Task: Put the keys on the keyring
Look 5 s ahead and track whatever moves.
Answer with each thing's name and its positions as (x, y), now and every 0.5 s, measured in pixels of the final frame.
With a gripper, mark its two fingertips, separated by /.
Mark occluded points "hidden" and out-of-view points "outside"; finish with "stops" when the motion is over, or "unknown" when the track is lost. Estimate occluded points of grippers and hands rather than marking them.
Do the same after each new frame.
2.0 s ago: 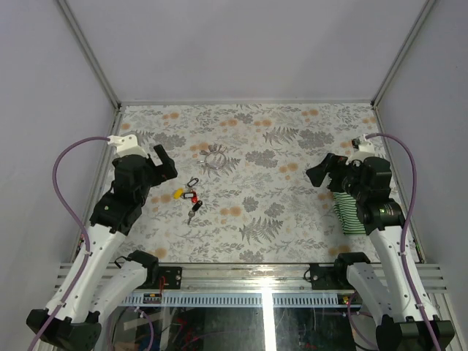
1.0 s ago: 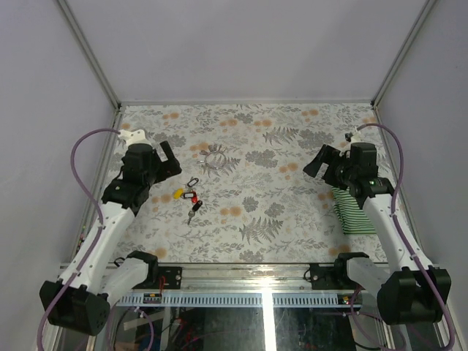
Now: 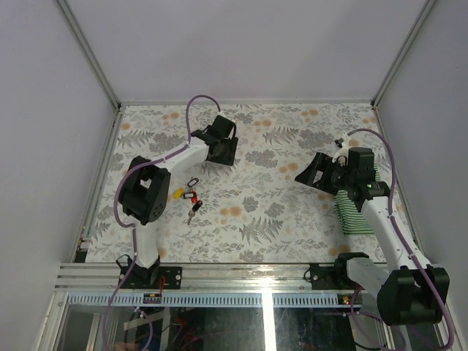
large metal keyring with clips: hidden (214, 157) (214, 157) (215, 159) hidden (244, 205) stops
robot's left gripper: (214, 159)/(227, 161) (215, 161)/(222, 163) (218, 164)/(222, 165) (223, 168)/(224, 168) (241, 195)/(242, 195) (253, 205)/(256, 207) (239, 190)/(246, 192) (201, 179)/(204, 179) (196, 187)/(205, 186) (219, 205)/(229, 207) (223, 210)/(230, 213)
robot's right gripper: (297, 178)/(313, 184) (295, 180)/(310, 186) (294, 181)/(309, 186) (294, 181)/(309, 186) (296, 180)/(312, 185) (301, 180)/(317, 186) (304, 180)/(322, 187) (302, 185)/(320, 193) (301, 188)/(318, 195) (293, 195)/(310, 200) (293, 195)/(309, 200)

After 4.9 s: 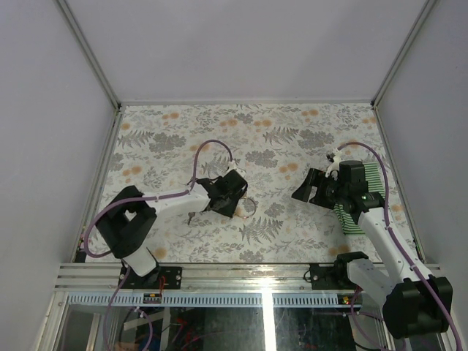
large metal keyring with clips: (243, 204) (244, 203) (245, 201) hidden (250, 212) (246, 210) (247, 209) (252, 209) (256, 210) (258, 213) (257, 209)
robot's left gripper: (222, 209)/(230, 212) (226, 212)/(230, 214) (230, 212)/(230, 212) (235, 209)/(236, 209) (241, 212)/(241, 212) (241, 211)/(242, 211) (240, 208)/(241, 208) (245, 207)/(245, 207) (248, 207)/(248, 207) (249, 207)/(250, 207) (248, 203)/(249, 206)
robot's right gripper: (293, 195)/(309, 200) (292, 196)/(309, 200) (292, 195)/(308, 200) (293, 191)/(310, 194) (290, 189)/(306, 189) (277, 196)/(286, 188) (261, 201)/(267, 201) (260, 195)/(266, 199) (256, 198)/(260, 202) (252, 201)/(255, 203) (253, 201)/(253, 201)

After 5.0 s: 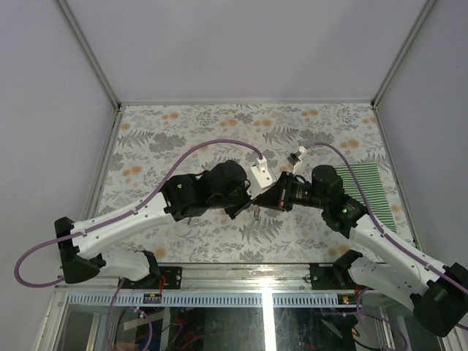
large metal keyring with clips: (257, 208) (261, 201) (268, 195) (274, 199) (277, 202) (278, 203) (278, 204) (277, 205) (277, 205) (278, 203) (281, 195)
key with red tag: hidden hidden hidden (194, 196) (194, 196) (194, 196) (194, 196) (194, 196) (194, 195) (198, 188) (215, 182)
robot's left gripper: (247, 202)/(250, 206) (237, 195)/(245, 203) (237, 188)/(250, 197) (204, 175)/(222, 176) (184, 186)/(198, 185) (190, 184)/(198, 184) (190, 183)/(197, 182) (191, 187)/(195, 187) (194, 187)/(194, 187) (198, 178)/(198, 178) (212, 174)/(212, 174)
robot's right gripper: (254, 201)/(254, 201) (259, 196)/(259, 196) (265, 191)/(265, 191) (270, 195)/(270, 195) (272, 199)/(272, 199) (273, 201)/(273, 201) (273, 202)/(273, 202) (272, 203)/(272, 203) (272, 203)/(272, 203) (272, 203)/(272, 203) (275, 195)/(275, 195)

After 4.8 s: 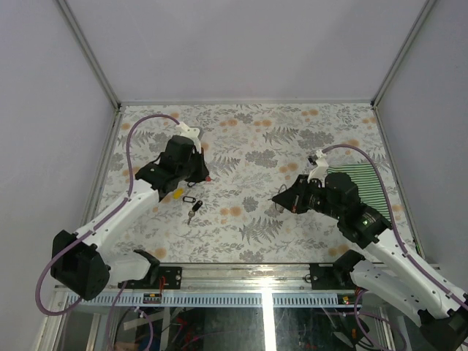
large metal keyring with clips: (280, 198) (284, 189) (286, 179) (288, 173) (289, 174) (289, 174) (289, 175) (289, 175) (290, 176) stops
key with red tag: (207, 178) (232, 190) (253, 197) (269, 198) (273, 194) (274, 195) (274, 194) stops
robot's left gripper: (209, 172)/(209, 172) (234, 182)/(235, 182) (261, 190)/(261, 190) (274, 190)/(274, 190) (278, 186)/(278, 186) (278, 185)/(278, 185) (276, 182)/(276, 182) (275, 180)/(275, 180) (275, 179)/(275, 179) stops
robot's right gripper: (274, 198)/(274, 198) (277, 192)/(277, 192) (278, 186)/(278, 186) (280, 180)/(280, 180) (280, 181)/(280, 181) stops

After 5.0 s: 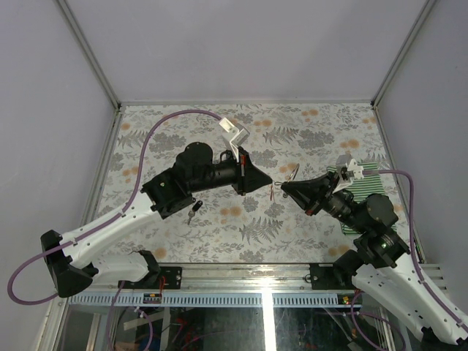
large metal keyring with clips: (290, 180) (286, 182) (284, 183) (283, 183) (282, 184) (278, 192) (282, 205) (283, 221) (270, 224) (266, 224) (265, 223)
key with red tag: (271, 192) (271, 190) (274, 179) (270, 180) (269, 181) (267, 190) (268, 206) (272, 224) (266, 226) stops
robot's left gripper: (272, 178)/(272, 178) (271, 177)/(271, 177) (268, 175)/(270, 177) (259, 174)/(264, 179) (250, 169)/(258, 179) (239, 164)/(249, 174) (226, 170)/(237, 178) (227, 173)/(238, 181) (220, 174)/(232, 182) (217, 178)/(229, 185) (216, 183)/(229, 190)
robot's right gripper: (282, 183)/(282, 183) (280, 181)/(280, 181) (279, 179)/(279, 179) (278, 177)/(278, 177) (276, 178)/(276, 178) (272, 184)/(272, 184) (275, 200)/(275, 200) (277, 217)/(277, 217) (259, 220)/(262, 220) (257, 217)/(263, 217) (275, 207)/(282, 207)

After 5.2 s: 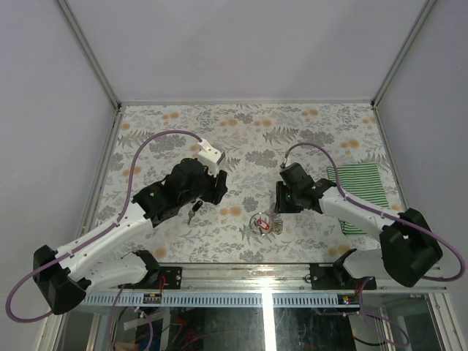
large metal keyring with clips: (265, 223) (265, 223) (265, 223) (266, 223) (271, 225) (268, 220) (262, 210) (260, 207) (257, 200) (258, 202) (260, 205)
key with red tag: (263, 225) (263, 225) (263, 225) (264, 226) (269, 228) (263, 222) (251, 214) (253, 222) (251, 217) (254, 221) (260, 227)
robot's left gripper: (215, 182)/(227, 189) (213, 181)/(225, 187) (210, 181)/(222, 187) (209, 181)/(222, 187) (209, 180)/(221, 186) (206, 178)/(218, 183) (208, 173)/(220, 179) (228, 172)/(239, 181) (244, 177)/(252, 189) (257, 185)/(262, 194) (262, 189)/(265, 195)
robot's right gripper: (276, 211)/(283, 210) (272, 209)/(279, 209) (270, 207)/(278, 207) (271, 208)/(278, 208) (273, 208)/(273, 208) (265, 195)/(265, 195) (265, 194)/(265, 194) (263, 187)/(263, 187) (262, 179)/(262, 179) (262, 180)/(262, 180) (261, 183)/(261, 183)

